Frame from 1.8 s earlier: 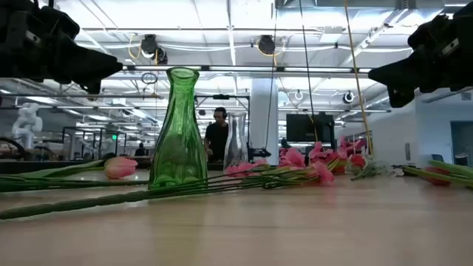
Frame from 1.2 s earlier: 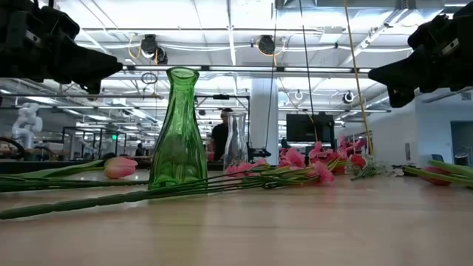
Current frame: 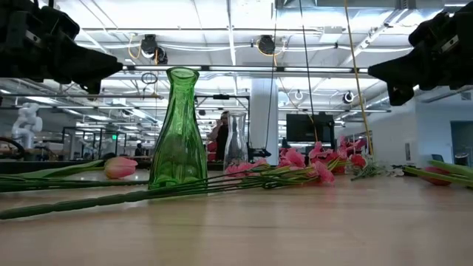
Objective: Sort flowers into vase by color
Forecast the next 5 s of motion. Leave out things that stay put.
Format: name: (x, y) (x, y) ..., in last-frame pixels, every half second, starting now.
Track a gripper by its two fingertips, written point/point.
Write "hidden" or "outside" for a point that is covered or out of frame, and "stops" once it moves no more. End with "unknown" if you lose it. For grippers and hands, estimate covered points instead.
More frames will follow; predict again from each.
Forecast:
red tulip: (443, 174) (443, 174) (443, 174) (443, 174) (443, 174) (445, 175) (392, 113) hidden (205, 13) (190, 24) (172, 39)
robot's right gripper: (368, 71)/(368, 71) (360, 54)/(360, 54) (360, 79)/(360, 79) (433, 103)/(435, 104) (451, 150)/outside outside (407, 156)/(407, 156) outside outside outside outside

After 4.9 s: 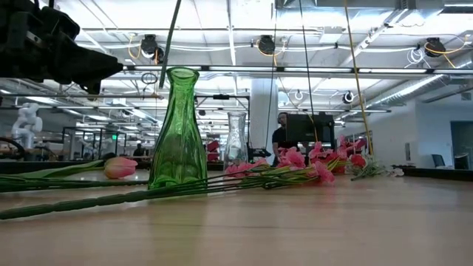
red tulip: (171, 38) (177, 40) (183, 42) (184, 49) (179, 60) (186, 59) (199, 55) (180, 61) (176, 62) stops
robot's left gripper: (121, 68)/(115, 63) (121, 68)/(115, 63) (121, 68)/(115, 63) (121, 68)/(115, 63) (121, 68)/(115, 63) (121, 68)/(115, 63) (121, 68)/(115, 63) (121, 68)/(115, 63) (123, 66)/(118, 61) (121, 63)/(117, 52) (115, 68)/(115, 56)
robot's right gripper: outside outside outside outside outside outside/(194, 2) outside/(239, 2) (314, 28)/(320, 43) (387, 54)/(393, 62) (430, 105)/(438, 113) (453, 133)/(459, 140)

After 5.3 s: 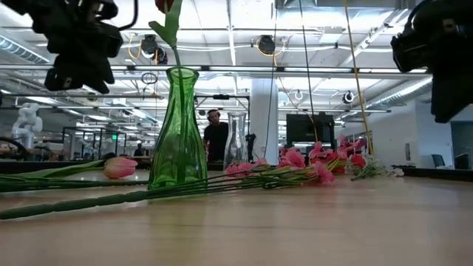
pink tulip: (80, 170) (80, 170) (80, 170) (80, 170) (77, 170) (96, 134) (115, 98) (171, 72) (211, 53) (231, 58) (238, 79)
robot's left gripper: (107, 93)/(112, 84) (68, 136)/(73, 134) (63, 156)/(67, 156) (64, 171)/(66, 173) (53, 183)/(54, 185) (49, 149)/(49, 149) (102, 99)/(102, 99) (182, 60)/(183, 59) (219, 21)/(219, 20) (226, 25)/(226, 25) (240, 56)/(240, 56)
robot's right gripper: (437, 115)/(440, 122) (417, 107)/(419, 112) (410, 107)/(412, 112) (408, 106)/(411, 111) (408, 106)/(410, 111) (409, 106)/(410, 111) (405, 103)/(406, 109) (392, 97)/(394, 103) (386, 98)/(390, 104) stops

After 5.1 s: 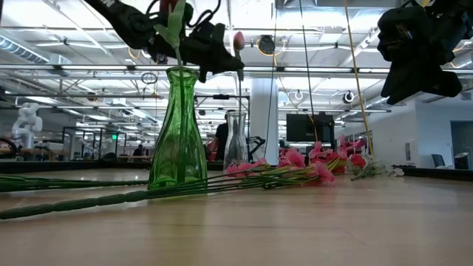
pink tulip: (240, 84) (240, 91) (239, 93) (239, 96) (247, 100) stops
robot's left gripper: (243, 64)/(244, 64) (243, 75)/(243, 75) (242, 75)/(243, 75) (240, 78)/(243, 74) (214, 61)/(217, 58) (180, 47)/(182, 42) (159, 64)/(160, 59) stops
robot's right gripper: (384, 98)/(389, 104) (384, 98)/(388, 104) (383, 98)/(388, 104) (383, 98)/(388, 104) (382, 97)/(387, 103) (353, 77)/(357, 84) (319, 45)/(324, 53) (323, 86)/(336, 90) (319, 119)/(341, 121) (315, 137)/(338, 141) (312, 173)/(335, 175)

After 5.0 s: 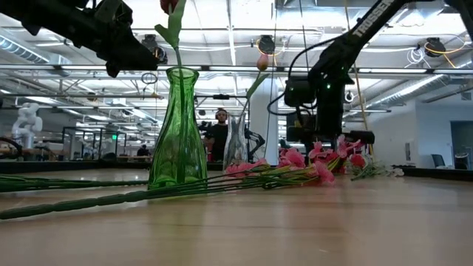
red blossom bunch: (339, 163) (322, 162) (322, 81) (327, 46) (331, 11) (206, 13) (190, 48) (178, 59) (179, 68) (182, 64) (185, 61)
robot's left gripper: (157, 67)/(157, 61) (157, 66)/(158, 60) (157, 65)/(158, 59) (151, 48)/(148, 40) (146, 49)/(142, 40) stops
robot's right gripper: (312, 171)/(335, 173) (320, 167)/(321, 167) (326, 88)/(326, 88) (329, 13)/(329, 13) outside outside outside outside (170, 21)/(174, 28) (199, 11)/(206, 27) (270, 18)/(274, 36)

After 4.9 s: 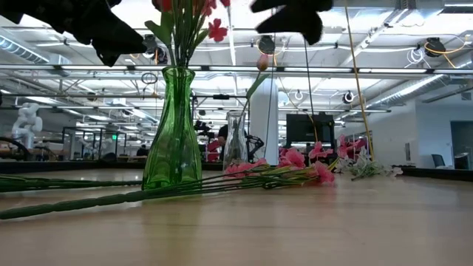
white flower sprig: (365, 168) (365, 168) (365, 168) (365, 168) (365, 168) (365, 168) (365, 168) (365, 168) (365, 168) (354, 144) (332, 84)
robot's left gripper: (146, 48)/(142, 40) (146, 49)/(143, 41) (147, 50)/(143, 41) (150, 55)/(149, 47) stops
robot's right gripper: (253, 11)/(257, 30) (320, 66)/(330, 75) (326, 71)/(335, 78) (331, 86)/(343, 91) (341, 110)/(354, 112) (372, 147)/(386, 147) (359, 160)/(372, 161) (359, 159)/(376, 161) (354, 174)/(380, 176) (359, 178)/(363, 178) (332, 99)/(332, 100)

